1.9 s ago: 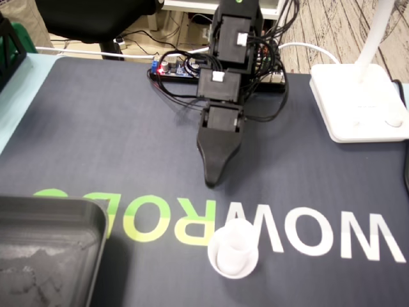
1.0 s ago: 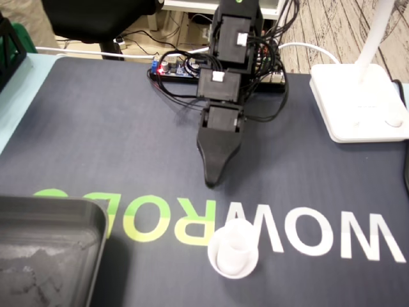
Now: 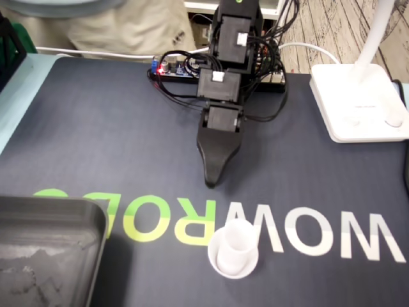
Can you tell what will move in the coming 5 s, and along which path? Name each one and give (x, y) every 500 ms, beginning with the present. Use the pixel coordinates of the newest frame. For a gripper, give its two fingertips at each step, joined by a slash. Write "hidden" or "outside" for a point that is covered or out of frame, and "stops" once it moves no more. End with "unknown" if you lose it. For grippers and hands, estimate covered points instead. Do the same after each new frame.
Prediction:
black robot gripper: (210, 186)/(211, 184) (210, 186)/(211, 184) (210, 186)/(211, 184) (212, 184)/(212, 182) (206, 190)/(225, 187) (189, 208)/(256, 201) (207, 252)/(284, 252) (211, 265)/(278, 266) (211, 271)/(272, 272) (219, 275)/(268, 277) (224, 277)/(260, 278)

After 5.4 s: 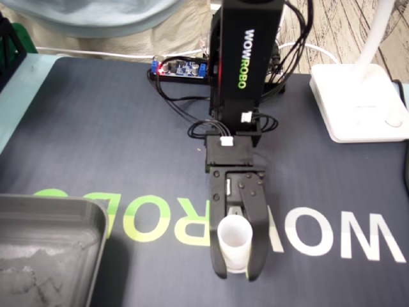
white brush with round handle: (235, 242) (201, 233) hidden hidden hidden hidden (96, 255) (178, 224) (235, 216) (239, 237) (241, 249)
black robot gripper: (223, 277)/(251, 279) (178, 273)/(211, 280) outside outside outside outside (46, 291)/(56, 302) (150, 255)/(175, 260) (220, 246)/(254, 248) (223, 272)/(255, 275) (226, 282)/(267, 284)

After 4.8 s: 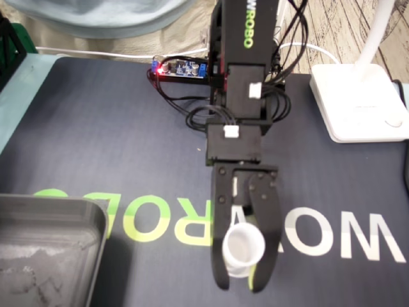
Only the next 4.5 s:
black robot gripper: (224, 288)/(255, 290) (229, 273)/(285, 276) (221, 237)/(273, 239) (207, 195)/(221, 195) (212, 192)/(213, 191) (212, 188)/(213, 187) (212, 184)/(213, 182) stops

